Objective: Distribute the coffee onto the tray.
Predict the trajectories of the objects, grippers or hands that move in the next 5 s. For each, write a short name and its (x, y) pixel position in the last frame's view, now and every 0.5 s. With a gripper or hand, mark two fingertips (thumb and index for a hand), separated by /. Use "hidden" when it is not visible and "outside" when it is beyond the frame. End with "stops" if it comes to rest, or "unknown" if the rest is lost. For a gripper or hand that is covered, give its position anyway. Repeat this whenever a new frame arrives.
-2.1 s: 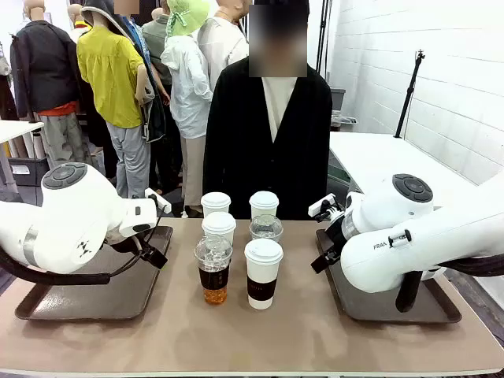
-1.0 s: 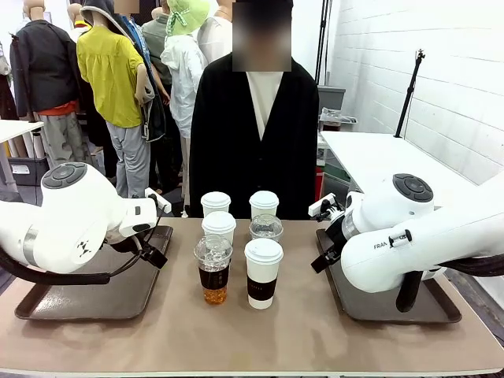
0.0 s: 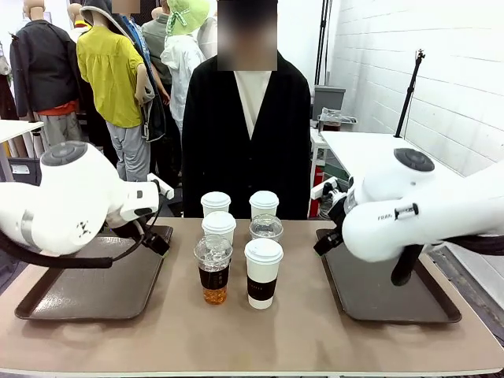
white lidded paper cup: (219, 243) (219, 243) (219, 243) (219, 243) (219, 243) (219, 243) (219, 243) (219, 243) (219, 243) (217, 240) (205, 222)
hand on the left: outside outside outside outside outside outside (183, 227)/(175, 233) (138, 194)/(125, 194) (196, 204)/(173, 213) (239, 209)/(209, 226) (221, 191)/(193, 207)
robot's left gripper: (164, 256)/(141, 240) (164, 229)/(141, 213) (158, 222)/(136, 205) (149, 213)/(136, 194) (142, 207)/(134, 190) (142, 209)/(135, 195) stops
robot's right gripper: (341, 240)/(318, 254) (343, 208)/(321, 222) (345, 200)/(324, 214) (350, 193)/(333, 207) (346, 194)/(335, 206) (342, 197)/(332, 209) stops

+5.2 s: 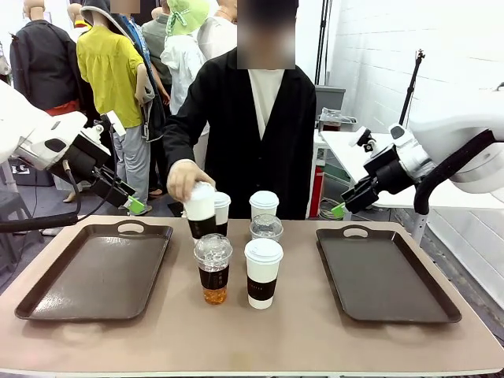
white lidded paper cup: (201, 214) (137, 214) (93, 222) (84, 237) (83, 240) stops
hand on the left: (214, 184)/(187, 200) (153, 185)/(121, 194) (111, 198)/(74, 200) (104, 216)/(64, 214) (103, 216)/(62, 215) (127, 201)/(101, 199) (177, 207)/(154, 206) outside outside outside outside
robot's right gripper: (343, 200)/(334, 214) (338, 203)/(334, 220) (333, 208)/(330, 226) (330, 219)/(328, 235) (330, 218)/(327, 235) (322, 221)/(321, 237) (314, 230)/(316, 245) (302, 233)/(304, 247) (291, 236)/(294, 250) (286, 233)/(288, 247) (280, 237)/(282, 251)

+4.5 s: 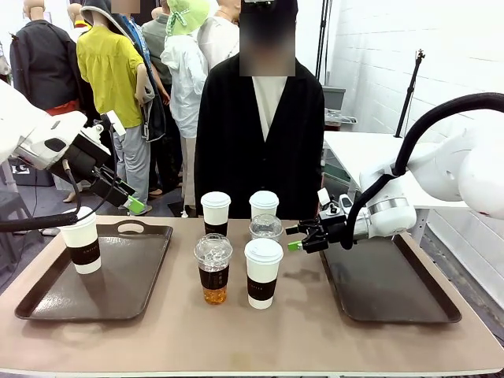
white lidded paper cup: (264, 218) (264, 218) (264, 214) (264, 196) (263, 183) (261, 181) (227, 188) (180, 192) (128, 197) (95, 220) (90, 223)
clear iced coffee cup: (265, 244) (265, 244) (265, 244) (265, 244) (265, 244) (265, 244) (265, 244) (266, 243) (271, 237) (289, 217) (324, 213)
hand on the left: outside outside outside outside (247, 170)/(237, 182) (267, 160)/(256, 171) (235, 167)/(223, 178) (191, 172)/(170, 179) (143, 181)/(109, 177) (111, 202)/(72, 200) (109, 205)/(64, 201)
hand on the right: outside outside (258, 203)/(276, 211) (257, 187)/(272, 194) (255, 176)/(266, 182) (254, 174)/(262, 179) outside outside outside outside outside
robot's right gripper: (286, 233)/(288, 247) (280, 237)/(282, 251) (277, 240)/(279, 254) (273, 242)/(275, 256) (270, 242)/(272, 256) (263, 243)/(266, 257) (259, 245)/(262, 259) (258, 247)/(261, 258) (263, 241)/(266, 252) (283, 219)/(285, 228) (322, 216)/(323, 225)

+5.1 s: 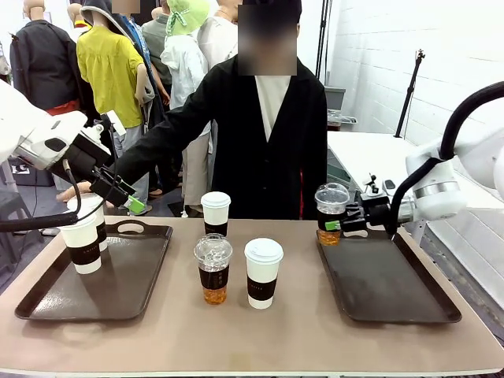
white lidded paper cup: (216, 218) (216, 218) (216, 218) (216, 218) (216, 218) (216, 218) (216, 218) (200, 203) (184, 187) (144, 192) (139, 214)
clear iced coffee cup: (331, 213) (351, 223) (350, 231) (348, 234) stops
hand on the left: (109, 205)/(64, 201) (201, 209)/(194, 213) outside outside outside (220, 195)/(205, 202) (239, 189)/(212, 191) (219, 178)/(190, 182) (199, 166)/(168, 173) (161, 171)/(128, 170) (155, 195)/(125, 187)
robot's right gripper: (327, 218)/(328, 227) (345, 226)/(345, 236) (345, 233)/(343, 243) (342, 236)/(340, 246) (344, 236)/(341, 247) (347, 237)/(344, 247) (358, 242)/(354, 252) (361, 246)/(358, 256) (361, 245)/(358, 255) (362, 248)/(359, 258) (363, 259)/(362, 272)

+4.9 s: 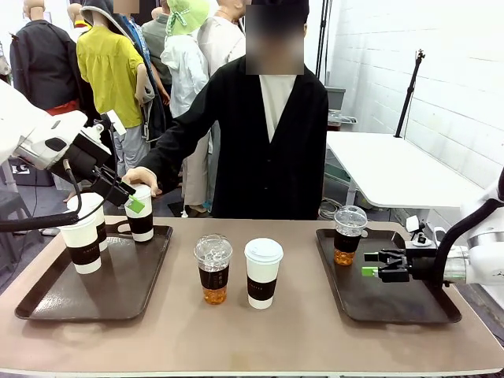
white lidded paper cup: (262, 272) (262, 272) (262, 272) (262, 272) (262, 272) (262, 272) (262, 272) (260, 263) (250, 216) (239, 193) (218, 188)
hand on the left: (154, 195)/(124, 187) (157, 198)/(128, 191) (216, 172)/(206, 176) (211, 192)/(203, 197) (206, 211)/(199, 217) (200, 227)/(195, 233) (194, 227)/(189, 233) (198, 218)/(192, 225) (217, 178)/(209, 187) (233, 169)/(223, 178) (223, 164)/(211, 178)
hand on the right: outside outside outside outside outside (282, 210)/(292, 215) (260, 237)/(288, 253) (252, 248)/(270, 264) (242, 204)/(256, 210) (232, 180)/(241, 184) (234, 177)/(239, 184)
robot's right gripper: (364, 258)/(362, 270) (352, 256)/(353, 273) (338, 258)/(342, 278) (331, 261)/(337, 281) stops

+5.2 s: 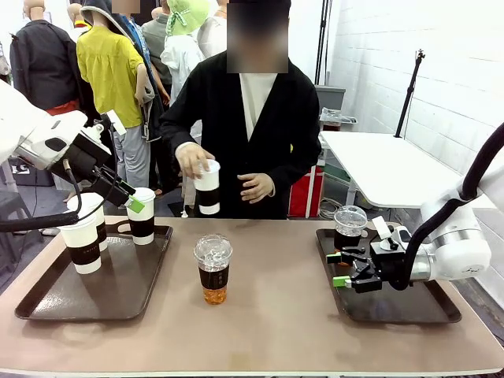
white lidded paper cup: (207, 187) (146, 197) (124, 231) stops
hand on the left: (213, 158)/(199, 176) (163, 166)/(131, 181) (144, 200)/(116, 213) (168, 192)/(140, 203) (226, 187)/(216, 195) (228, 221)/(218, 227) outside (208, 225)/(203, 231) (204, 224)/(198, 231) outside outside
hand on the right: (238, 177)/(243, 185) (252, 184)/(253, 190) (257, 187)/(260, 193) (270, 197)/(273, 203) (291, 220)/(298, 227) outside outside outside outside outside outside
robot's right gripper: (325, 261)/(331, 281) (303, 265)/(306, 285) (281, 265)/(279, 285) (261, 260)/(260, 279) (259, 260)/(258, 280) (258, 260)/(258, 280) (248, 262)/(247, 281) (238, 261)/(236, 280) (231, 265)/(228, 283) (224, 266)/(221, 285) (216, 266)/(214, 285)

